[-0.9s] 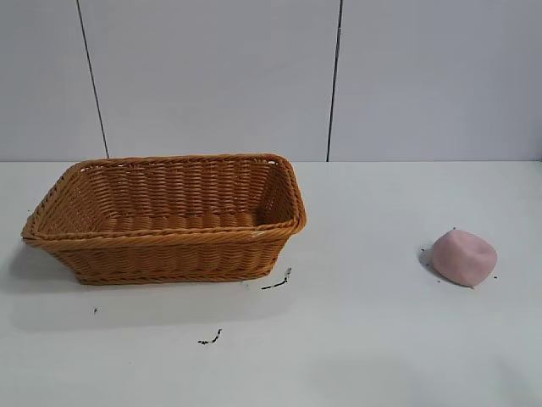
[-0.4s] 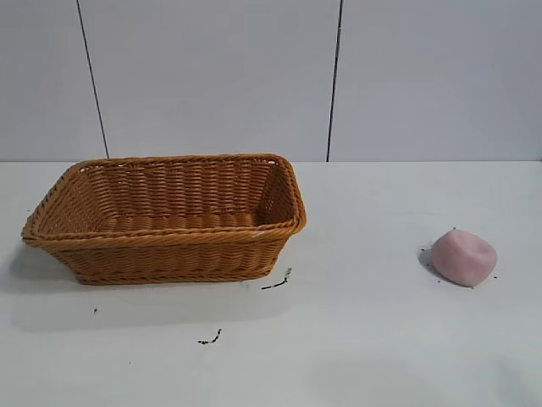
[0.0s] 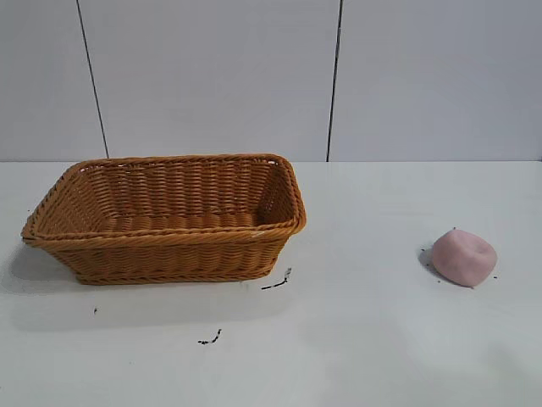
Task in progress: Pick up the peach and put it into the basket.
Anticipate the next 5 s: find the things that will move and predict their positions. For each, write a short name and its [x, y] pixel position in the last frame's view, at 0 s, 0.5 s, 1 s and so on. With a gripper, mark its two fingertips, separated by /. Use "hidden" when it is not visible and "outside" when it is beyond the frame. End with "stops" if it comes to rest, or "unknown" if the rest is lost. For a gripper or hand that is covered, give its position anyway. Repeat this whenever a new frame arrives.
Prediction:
pink peach: [464, 258] [464, 258] [464, 258] [464, 258] [464, 244] [466, 155] [453, 84] [301, 74] [222, 158] [191, 212] [186, 221]
black gripper: outside outside [474, 176]/[540, 171] [441, 237]/[522, 232] [430, 250]/[503, 245] [446, 162]/[493, 151] [444, 90]/[472, 74] [292, 81]/[318, 65] [215, 167]/[237, 149] [176, 182]/[233, 164] [241, 112]/[309, 103]

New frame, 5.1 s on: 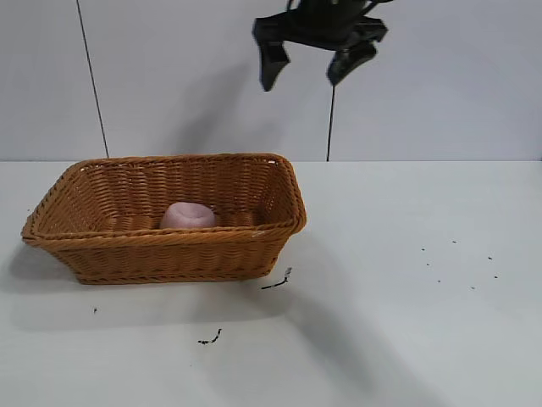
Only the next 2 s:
black gripper: [267, 91]/[333, 85] [397, 106]/[468, 103] outside outside outside

